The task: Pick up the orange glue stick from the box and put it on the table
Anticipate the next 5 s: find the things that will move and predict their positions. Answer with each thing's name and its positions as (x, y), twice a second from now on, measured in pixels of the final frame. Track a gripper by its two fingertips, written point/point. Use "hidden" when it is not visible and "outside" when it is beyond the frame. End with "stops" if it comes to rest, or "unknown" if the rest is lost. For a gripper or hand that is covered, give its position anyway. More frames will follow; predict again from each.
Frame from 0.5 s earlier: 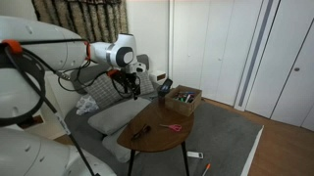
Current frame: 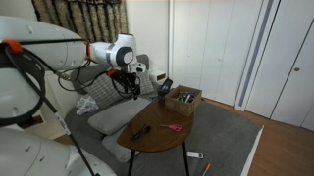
gripper: (136, 99)/(127, 93) (140, 99)/(131, 93) (158, 93)/(150, 86) (176, 89)/(167, 83) (179, 89)/(171, 83) (187, 92)/(179, 86) (188, 93)/(181, 87) (189, 96)/(182, 90) (187, 98)/(181, 93) (185, 98)/(181, 94) (184, 97)/(182, 96)

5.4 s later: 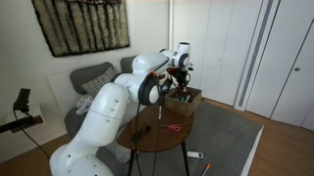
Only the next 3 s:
orange and white glue stick: (183, 88) (173, 84) (164, 89) (155, 94) (152, 103) (154, 106) (156, 111)
gripper: (182, 89)/(180, 88) (173, 81)/(171, 79) (168, 88)/(165, 86) (157, 93)/(154, 91) (149, 105)/(146, 104) (152, 106)/(150, 105) (157, 107)/(153, 105)

